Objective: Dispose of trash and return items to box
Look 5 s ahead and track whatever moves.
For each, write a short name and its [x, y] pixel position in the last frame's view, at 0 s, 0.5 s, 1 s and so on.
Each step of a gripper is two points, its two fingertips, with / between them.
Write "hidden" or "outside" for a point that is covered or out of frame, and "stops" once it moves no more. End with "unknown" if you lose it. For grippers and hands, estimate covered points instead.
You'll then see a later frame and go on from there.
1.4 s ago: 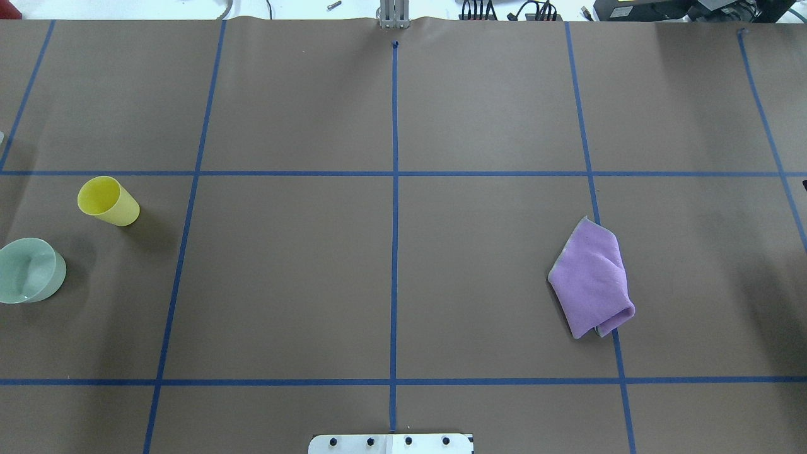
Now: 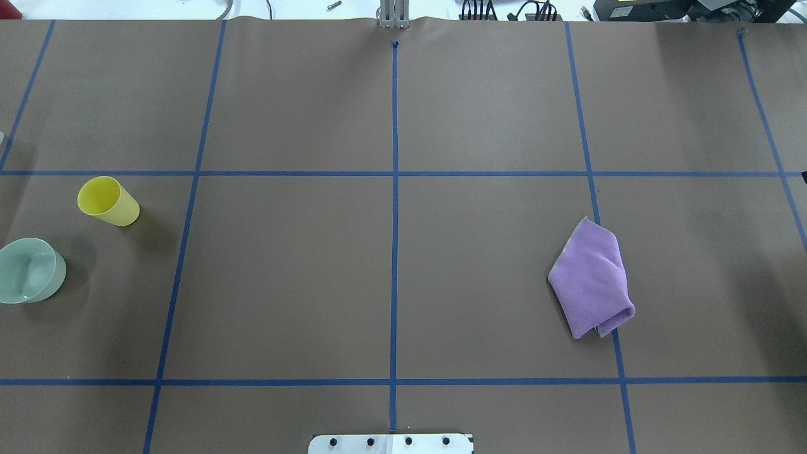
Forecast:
yellow cup: [108, 201] [108, 201] [108, 201] [105, 198] [90, 185] [74, 172] [46, 157] hidden hidden hidden hidden
robot's left gripper: outside outside [4, 129]/[52, 139] [55, 169]/[98, 179] [69, 179]/[98, 186] [90, 173]/[91, 174] [19, 126]/[21, 126] outside outside outside outside
robot's right gripper: outside outside [806, 176]/outside [805, 178]/outside [805, 179]/outside [803, 181]/outside [797, 183]/outside [776, 183]/outside [760, 185]/[803, 175] [756, 188]/[799, 177] [755, 189]/[797, 179]

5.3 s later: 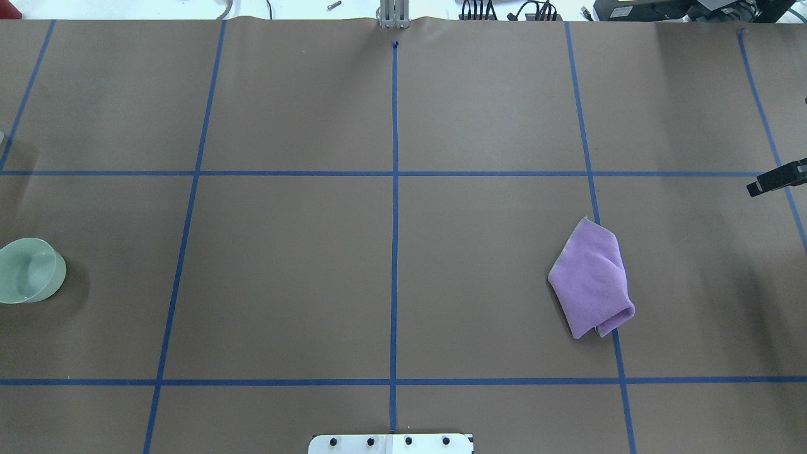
pale green bowl: [29, 270] [29, 270] [29, 270] [29, 270] [29, 270] [29, 270] [29, 270] [32, 267] [22, 238] [3, 206] hidden
robot's left gripper: outside outside outside outside outside/[1, 214] outside/[9, 224] outside/[16, 234] [9, 233]/[13, 235] outside outside outside
robot's right gripper: [752, 191]/[794, 181] [742, 194]/[784, 185] [710, 198]/[751, 193] [702, 203]/[743, 197] [697, 203]/[738, 197] [692, 204]/[733, 199] [688, 208]/[730, 204] [687, 210]/[729, 206] [686, 211]/[727, 208] [684, 213]/[725, 209] [681, 216]/[722, 212]

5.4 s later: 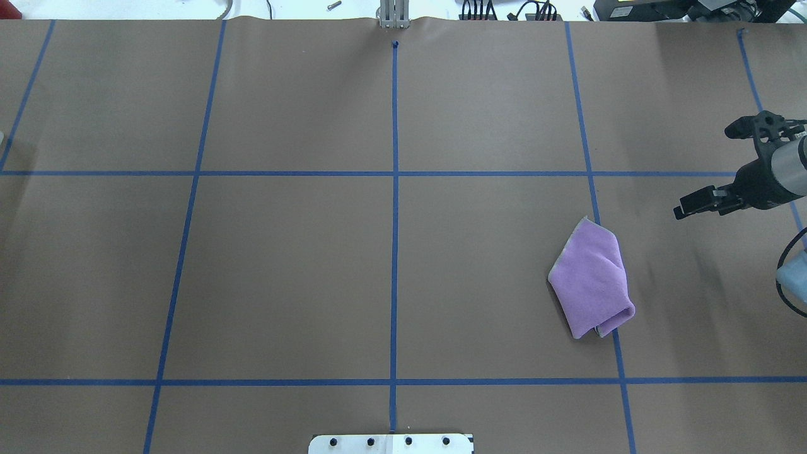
robot's right gripper: [678, 214]/[719, 210] [677, 214]/[717, 210] [677, 214]/[718, 211] [676, 214]/[717, 210] [673, 214]/[714, 210] [671, 215]/[711, 211] [671, 216]/[711, 211] [670, 215]/[710, 211] [648, 212]/[690, 210] [608, 226]/[650, 229] [588, 261]/[632, 265]

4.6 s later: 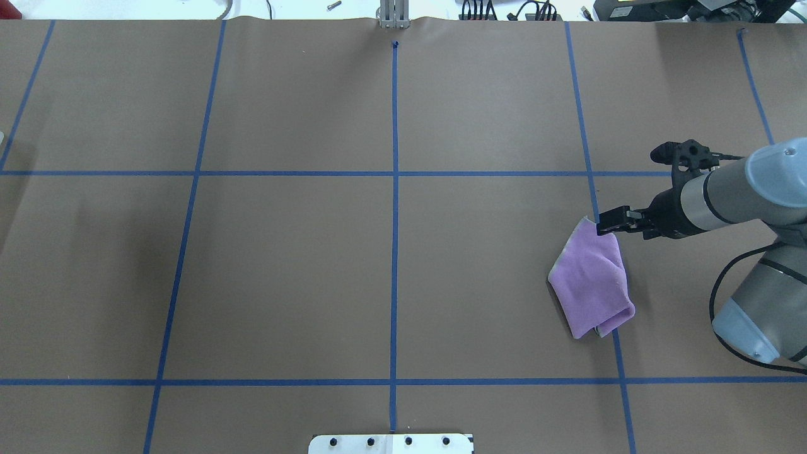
purple cloth: [591, 279] [591, 279] [593, 281] [625, 276] [713, 254] hidden hidden hidden hidden hidden hidden
robot's left gripper: outside outside outside/[22, 70] outside/[45, 77] [21, 118]/[73, 106] [16, 137]/[69, 126] [12, 136]/[65, 125] [8, 138]/[62, 127] [7, 139]/[61, 128] [3, 139]/[57, 129] outside/[32, 150]
robot's right gripper: [600, 231]/[643, 235] [586, 271]/[631, 274] [606, 299]/[627, 300] [632, 289]/[635, 289] [739, 247]/[741, 248] outside outside outside outside outside outside

